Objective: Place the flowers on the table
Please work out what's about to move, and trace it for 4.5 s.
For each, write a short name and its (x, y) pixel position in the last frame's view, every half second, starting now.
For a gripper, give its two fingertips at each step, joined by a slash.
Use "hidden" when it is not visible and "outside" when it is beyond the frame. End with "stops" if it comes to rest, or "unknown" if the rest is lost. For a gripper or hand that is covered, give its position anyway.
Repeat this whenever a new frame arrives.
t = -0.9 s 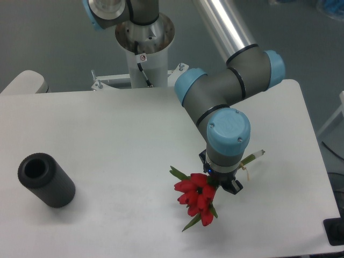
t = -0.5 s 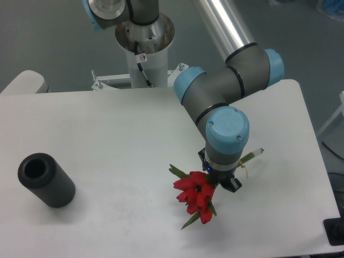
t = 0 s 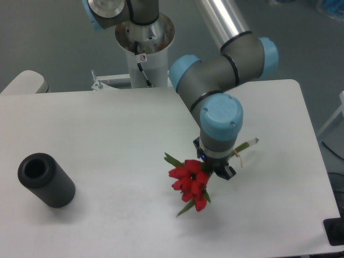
bouquet of red tulips: (205, 174) (184, 154) (164, 142) (159, 145) (160, 152) stops
gripper: (213, 170)/(212, 169) (190, 149)/(190, 149) (169, 139)/(168, 138) (169, 148)/(160, 134) (177, 157)/(161, 134) (201, 179)/(183, 155) (222, 195)/(202, 171) (233, 203)/(214, 178) (236, 204)/(217, 180) (235, 204)/(216, 180)

